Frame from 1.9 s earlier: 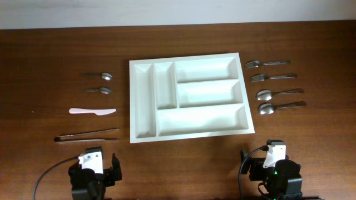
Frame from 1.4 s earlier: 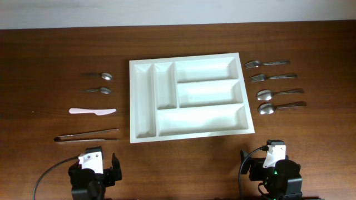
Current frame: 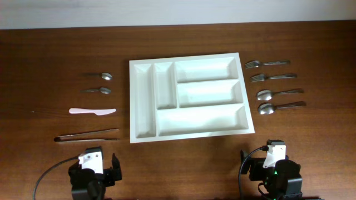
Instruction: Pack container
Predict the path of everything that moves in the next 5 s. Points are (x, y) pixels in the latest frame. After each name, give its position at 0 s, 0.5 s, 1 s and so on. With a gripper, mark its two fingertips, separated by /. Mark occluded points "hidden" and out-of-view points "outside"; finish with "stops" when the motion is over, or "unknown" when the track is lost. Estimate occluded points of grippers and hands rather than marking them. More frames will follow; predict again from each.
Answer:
robot's right gripper: (243, 151)/(269, 151) (243, 142)/(270, 141) (252, 125)/(274, 129) (270, 107)/(301, 114) (277, 94)/(313, 101) (300, 88)/(331, 107) (310, 85)/(335, 110) (303, 87)/(318, 109) (304, 83)/(307, 106) (288, 88)/(295, 108) (275, 95)/(283, 113)

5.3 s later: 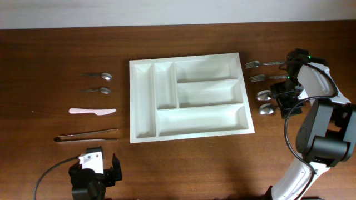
large metal spoon: (280, 107) (280, 107) (280, 109) (280, 110) (269, 95) (249, 80) (207, 67) (204, 67) (208, 75) (205, 74) (200, 69)
robot's right gripper: (276, 99)/(284, 118) (275, 100)/(281, 119) (278, 112)/(279, 114) (279, 113)/(279, 113) (291, 93)/(291, 93) (239, 71)/(239, 71) (203, 67)/(203, 67) (201, 64)/(201, 64) (208, 75)/(208, 76) (204, 74)/(204, 74) (197, 67)/(197, 67)

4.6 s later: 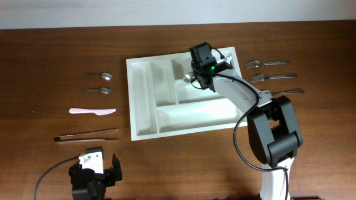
large metal spoon: (205, 73) (199, 68) stops
robot's right gripper: (203, 72)/(203, 72) (197, 66)/(197, 66) (188, 49)/(200, 69) (232, 45)/(252, 63) (262, 58)/(279, 78) (277, 65)/(282, 90) (279, 70)/(283, 92) (284, 82)/(286, 100) (281, 94)/(282, 109) (281, 100)/(281, 102) (280, 97)/(281, 106)

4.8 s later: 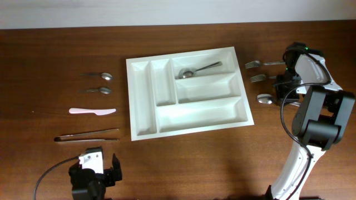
large metal spoon: (279, 101) (279, 99) (279, 96) (276, 79) (257, 64) (227, 53) (218, 53) (212, 51) (204, 63) (201, 68) (200, 71)
robot's right gripper: (281, 98)/(282, 105) (280, 98)/(280, 104) (279, 98)/(279, 98) (276, 79)/(276, 80) (259, 59)/(259, 59) (217, 47)/(217, 47) (216, 48)/(216, 48) (211, 44)/(212, 44) (204, 61)/(204, 61) (200, 69)/(200, 69) (202, 70)/(202, 70)

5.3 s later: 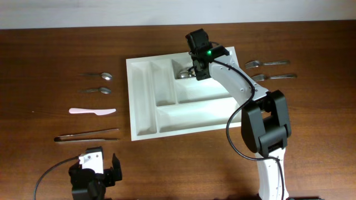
metal fork: (273, 77) (273, 77) (273, 77) (273, 77) (273, 77) (273, 77) (273, 77) (272, 78) (268, 80) (268, 79) (273, 68)
robot's right gripper: (200, 60)/(203, 73) (197, 46)/(206, 64) (258, 37)/(274, 59) (266, 51)/(277, 74) (278, 60)/(281, 83) (274, 71)/(276, 91) (273, 73)/(274, 91) (270, 76)/(271, 86) (264, 84)/(264, 85) (263, 84)/(263, 84) (275, 69)/(275, 69)

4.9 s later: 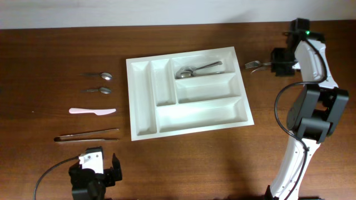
metal fork: (275, 68) (266, 66) (240, 75) (219, 83) (216, 92) (200, 92) (197, 91) (204, 88) stops
robot's right gripper: (273, 71)/(273, 71) (260, 68)/(260, 68) (231, 75)/(231, 75) (214, 83)/(214, 83) (215, 95)/(215, 95) (193, 93)/(193, 93) (196, 92)/(196, 92) (203, 89)/(203, 89) (201, 86)/(204, 92) (197, 65)/(200, 70) (253, 37)/(258, 45)

